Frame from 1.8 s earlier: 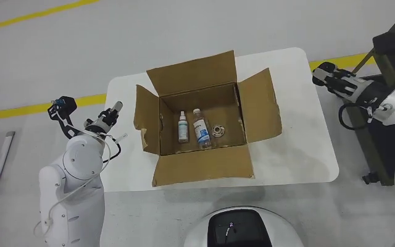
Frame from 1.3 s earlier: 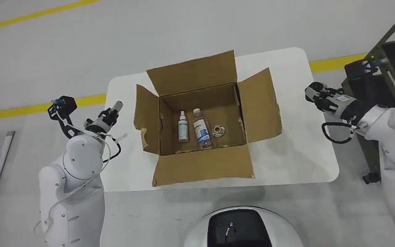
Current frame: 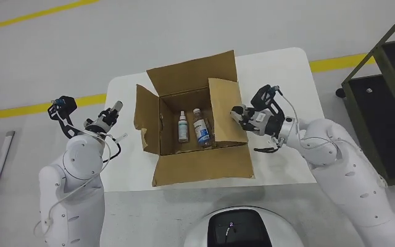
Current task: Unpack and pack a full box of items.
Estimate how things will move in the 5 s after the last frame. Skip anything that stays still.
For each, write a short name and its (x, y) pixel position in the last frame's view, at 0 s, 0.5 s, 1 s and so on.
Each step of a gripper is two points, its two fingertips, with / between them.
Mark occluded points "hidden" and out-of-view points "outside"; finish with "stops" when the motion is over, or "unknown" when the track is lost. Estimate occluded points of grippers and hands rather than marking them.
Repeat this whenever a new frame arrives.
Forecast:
robot's left gripper: (94, 125)/(123, 102) (119, 121)/(140, 117) (167, 117)/(167, 117) (178, 123)/(179, 123) (177, 120)/(177, 121) (175, 120)/(176, 120) (142, 117)/(165, 116) (126, 115)/(161, 113) (124, 120)/(160, 138) (123, 146)/(151, 176) (139, 150)/(167, 181)
robot's right gripper: (230, 113)/(230, 112) (229, 114)/(230, 114) (246, 92)/(246, 92) (266, 70)/(266, 70) (243, 60)/(244, 60) (228, 66)/(229, 66) (225, 83)/(225, 83) (220, 103)/(220, 102) stops

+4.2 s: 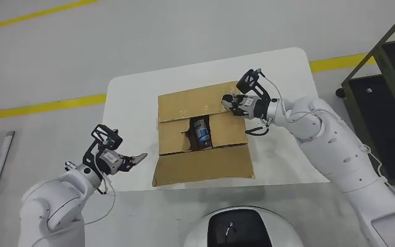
robot's left gripper: (115, 131)/(148, 157) (135, 149)/(162, 181) (130, 151)/(158, 181) (138, 149)/(165, 181) (132, 123)/(167, 147) (131, 114)/(167, 131) (131, 116)/(167, 132) (122, 114)/(159, 129) (111, 120)/(149, 132) (115, 126)/(150, 140) (136, 132)/(167, 148)
robot's right gripper: (221, 102)/(221, 102) (219, 103)/(219, 102) (221, 101)/(221, 101) (219, 101)/(220, 101) (227, 84)/(228, 84) (226, 86)/(227, 86) (221, 96)/(221, 95) (213, 98)/(213, 98) stops

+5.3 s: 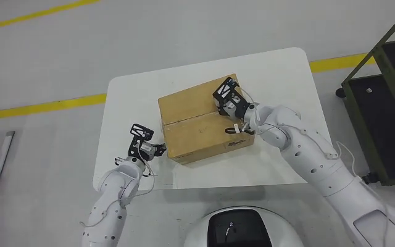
clear packing tape strip: (162, 128) (159, 126) (159, 126) (161, 128) (162, 128) (162, 128) (161, 128) (157, 123) (158, 120) (167, 122) (162, 127)
robot's left gripper: (141, 128)/(172, 142) (131, 122)/(165, 132) (119, 116)/(156, 124) (116, 115)/(154, 126) (122, 129)/(157, 145) (141, 134)/(172, 149) (137, 123)/(170, 135) (119, 116)/(156, 121) (122, 108)/(160, 114) (136, 99)/(175, 113) (116, 120)/(153, 133)

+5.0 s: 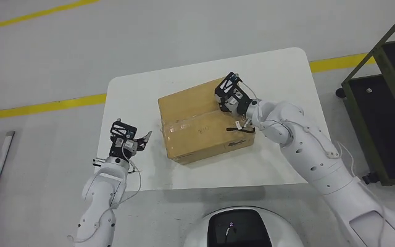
clear packing tape strip: (162, 127) (163, 128) (161, 126) (160, 124) (158, 122) (159, 119) (158, 119) (155, 120) (152, 122) stops
robot's left gripper: (116, 120)/(153, 133) (144, 121)/(175, 138) (151, 117)/(165, 123) (159, 122)/(160, 122) (151, 115)/(154, 117) (128, 103)/(166, 121) (137, 92)/(178, 111) (115, 117)/(154, 130) (118, 125)/(156, 138) (131, 126)/(162, 134) (137, 128)/(163, 130)

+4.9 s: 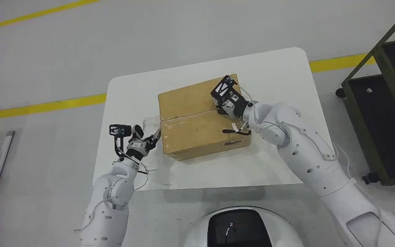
clear packing tape strip: (152, 122) (151, 118) (152, 115) (159, 111) (162, 115) (157, 116) (154, 119) (153, 120) (152, 120) (151, 120) (154, 114)
robot's left gripper: (138, 128)/(164, 131) (142, 119)/(158, 120) (138, 110)/(152, 111) (134, 101)/(166, 107) (152, 90)/(186, 102) (157, 83)/(195, 100) (114, 92)/(159, 107) (87, 119)/(133, 124) (88, 124)/(133, 129) stops
robot's right gripper: (213, 98)/(213, 98) (212, 99)/(212, 99) (212, 100)/(213, 99) (214, 96)/(214, 96) (235, 77)/(235, 77) (232, 84)/(254, 68) (212, 121)/(229, 83) (205, 143)/(214, 99) (192, 165)/(194, 122) (186, 140)/(186, 139) (168, 111)/(168, 111)

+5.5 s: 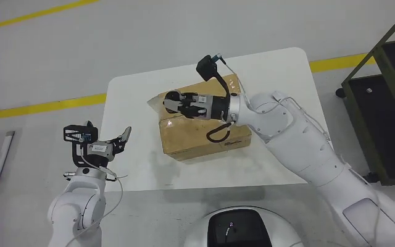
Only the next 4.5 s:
clear packing tape strip: (157, 107) (171, 94) (174, 97) (178, 101) (184, 104) (188, 106) (193, 107) stops
robot's left gripper: (88, 124)/(133, 129) (91, 123)/(136, 129) (108, 119)/(142, 125) (146, 117)/(147, 117) (157, 114)/(157, 115) (160, 114)/(160, 114) (173, 107)/(174, 107) (178, 107)/(178, 107) (182, 106)/(182, 106) (184, 111)/(184, 111)
robot's right gripper: (164, 103)/(164, 103) (181, 76)/(181, 76) (188, 82)/(188, 82) (194, 89)/(194, 89) (207, 99)/(207, 99) (214, 102)/(214, 102) (220, 103)/(220, 103) (224, 107)/(225, 107) stops

